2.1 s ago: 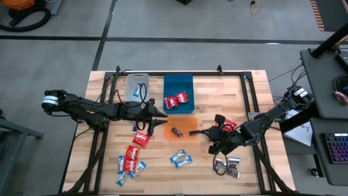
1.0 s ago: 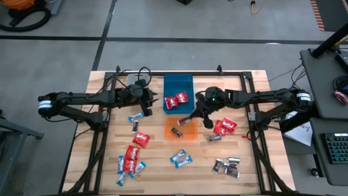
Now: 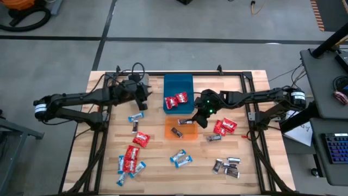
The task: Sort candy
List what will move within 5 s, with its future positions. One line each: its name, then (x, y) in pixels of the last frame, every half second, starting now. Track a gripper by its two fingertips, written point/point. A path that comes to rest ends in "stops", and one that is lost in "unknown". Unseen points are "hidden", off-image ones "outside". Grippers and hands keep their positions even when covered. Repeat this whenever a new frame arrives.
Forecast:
blue and white candy bar: (136, 117) (136, 117) (136, 117) (136, 117) (136, 117) hidden hidden hidden (141, 114) (145, 100) (144, 86)
robot's left gripper: (151, 86)/(152, 90) (150, 76)/(152, 80) (137, 96)/(139, 99) (142, 116)/(142, 119) (140, 115)/(141, 118) (135, 112)/(139, 119) (137, 112)/(140, 118) (138, 114)/(139, 117) (142, 116)/(142, 116) (152, 104)/(152, 104) (140, 82)/(140, 82)
robot's right gripper: (192, 119)/(192, 118) (193, 114)/(194, 111) (190, 93)/(192, 90) (192, 105)/(193, 102) (191, 107)/(191, 105) (191, 107)/(192, 104) (191, 106)/(192, 104) (192, 107)/(192, 104) (192, 107)/(193, 104) (192, 104)/(192, 101) (195, 90)/(197, 87)

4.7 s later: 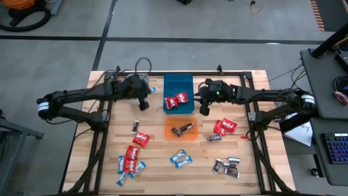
blue and white candy bar: (148, 91) (141, 83) (142, 84) (142, 88) hidden (142, 88) stops
robot's left gripper: (150, 91)/(150, 91) (142, 86)/(142, 86) (139, 84)/(141, 85) (141, 80)/(143, 82) (148, 88)/(149, 92) (152, 100)/(153, 104) (156, 111)/(157, 115) (158, 115)/(158, 119) stops
robot's right gripper: (193, 98)/(194, 95) (195, 89)/(197, 87) (195, 88)/(196, 85) (200, 97)/(202, 95) (212, 122)/(214, 120) (220, 138)/(220, 135) (211, 131)/(213, 126) (209, 135)/(210, 129) (213, 141)/(214, 136) (214, 141)/(214, 136) (212, 137)/(212, 137)

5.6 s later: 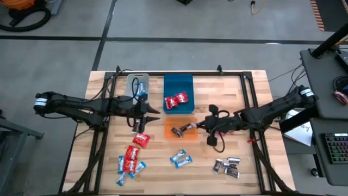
brown and silver candy bar: (194, 125) (187, 124) (183, 125) (180, 127) (175, 127) stops
brown and silver candy bar: (135, 126) (135, 126) hidden hidden hidden hidden hidden hidden hidden (164, 124) (174, 123)
robot's left gripper: (160, 114)/(160, 118) (155, 117)/(155, 120) (146, 118)/(147, 122) (140, 125)/(142, 128) (138, 127)/(140, 130) (134, 126)/(138, 130) (135, 124)/(140, 128) (137, 125)/(140, 127) (140, 128)/(140, 128) (159, 127)/(159, 127) (176, 121)/(176, 122)
robot's right gripper: (196, 126)/(196, 125) (186, 123)/(186, 122) (184, 124)/(184, 124) (184, 127)/(185, 122) (186, 125)/(187, 119) (189, 126)/(189, 120) (190, 129)/(190, 123) (190, 129)/(190, 123) (190, 127)/(190, 121) (189, 124)/(189, 117) (191, 122)/(191, 115)

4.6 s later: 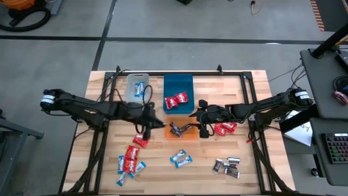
brown and silver candy bar: (164, 124) (176, 122) (178, 126) (181, 129) (184, 132) stops
robot's left gripper: (165, 125)/(165, 125) (177, 122)/(177, 123) (178, 123)/(178, 125) (178, 122)/(178, 127) (174, 136)/(174, 142) (171, 141)/(170, 148) (170, 141)/(170, 148) (170, 141)/(169, 148) (170, 141)/(169, 148) (169, 143)/(168, 149) (165, 152)/(164, 159)
robot's right gripper: (189, 123)/(189, 117) (192, 121)/(193, 115) (202, 128)/(204, 122) (207, 140)/(208, 134) (199, 159)/(199, 154) (191, 167)/(191, 160) (186, 164)/(186, 157) (185, 164)/(185, 158) (185, 162)/(185, 162) (185, 160)/(185, 160) (189, 161)/(189, 161)

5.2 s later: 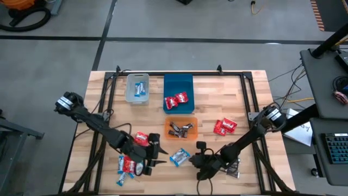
blue and white candy bar: (182, 159) (182, 159) (182, 159) (180, 158) (179, 157) (178, 157) (178, 158) (178, 160) (177, 160) (175, 159) (173, 158)
robot's left gripper: (168, 155)/(166, 162) (174, 164)/(174, 165) (177, 165)/(177, 165) (176, 164)/(176, 164) (176, 164)/(176, 164) (177, 165)/(177, 165) (176, 163)/(176, 163) (176, 167)/(176, 167) (173, 157)/(173, 159) (176, 158)/(176, 164) (178, 157)/(178, 160)
robot's right gripper: (189, 160)/(189, 160) (191, 158)/(191, 158) (188, 161)/(189, 155) (183, 162)/(185, 153) (181, 158)/(183, 153) (182, 155)/(182, 155) (182, 157)/(182, 157) (183, 158)/(183, 158) (181, 160)/(181, 160) (180, 158)/(180, 158) (179, 158)/(179, 158)

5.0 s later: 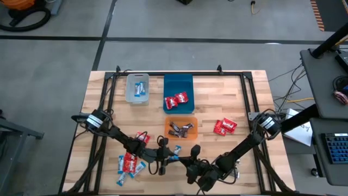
blue and white candy bar: (173, 158) (176, 152) (170, 129) (159, 113) (148, 98) (142, 88) stops
robot's left gripper: (178, 157)/(178, 160) (179, 154)/(179, 154) (171, 130)/(171, 130) (157, 101)/(157, 101) (136, 89)/(136, 89) (133, 90)/(136, 92) (148, 93)/(150, 96) (158, 112)/(159, 117) stops
robot's right gripper: (179, 158)/(179, 158) (178, 154)/(179, 152) (176, 135)/(177, 128) (185, 108)/(188, 101) (190, 92)/(194, 86) (191, 94)/(195, 89) (203, 109)/(206, 104) (223, 125)/(227, 120) (227, 128)/(232, 123) (228, 128)/(230, 125) (227, 125)/(227, 125)

